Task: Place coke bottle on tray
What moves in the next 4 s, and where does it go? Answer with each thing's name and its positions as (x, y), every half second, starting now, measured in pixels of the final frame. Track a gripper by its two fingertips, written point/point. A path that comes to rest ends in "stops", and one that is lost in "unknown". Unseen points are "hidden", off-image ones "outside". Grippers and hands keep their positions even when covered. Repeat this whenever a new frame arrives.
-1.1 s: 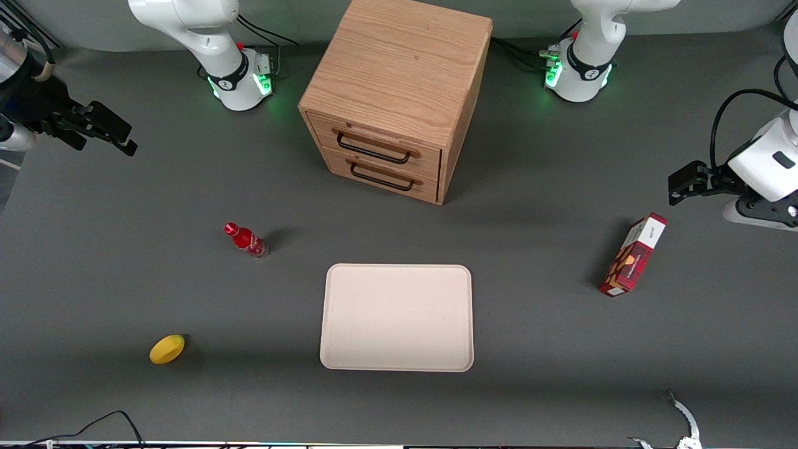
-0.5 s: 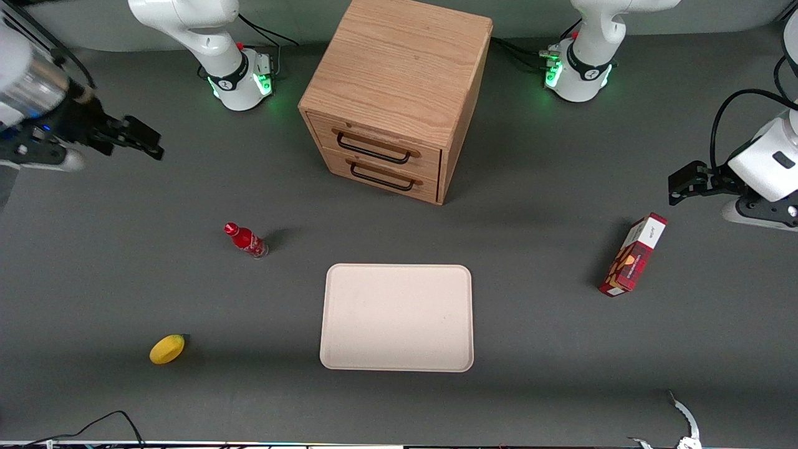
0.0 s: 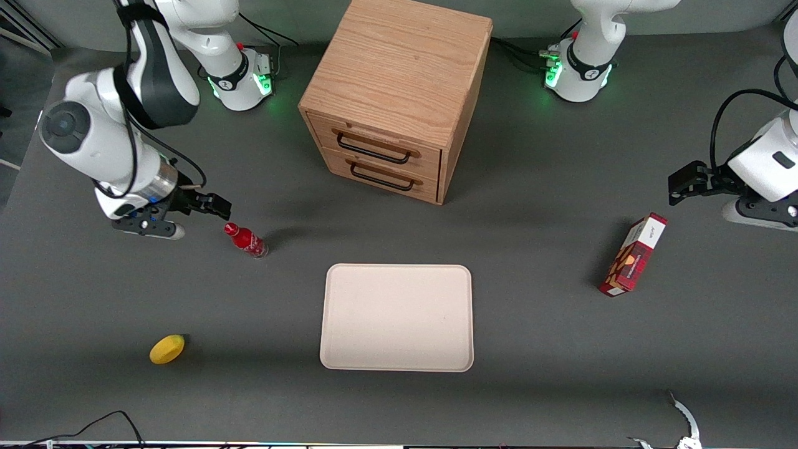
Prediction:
red coke bottle: (247, 241) (247, 241) (247, 241) (249, 242) (239, 239) (207, 206) (272, 269) (320, 317) (331, 331)
gripper: (191, 212)/(228, 217) (216, 226)/(249, 231) (222, 230)/(250, 233) (231, 233)/(242, 234) (218, 229)/(230, 230) (175, 191)/(191, 192) (247, 258)/(261, 262) (305, 311)/(316, 317) (318, 322)/(329, 328)

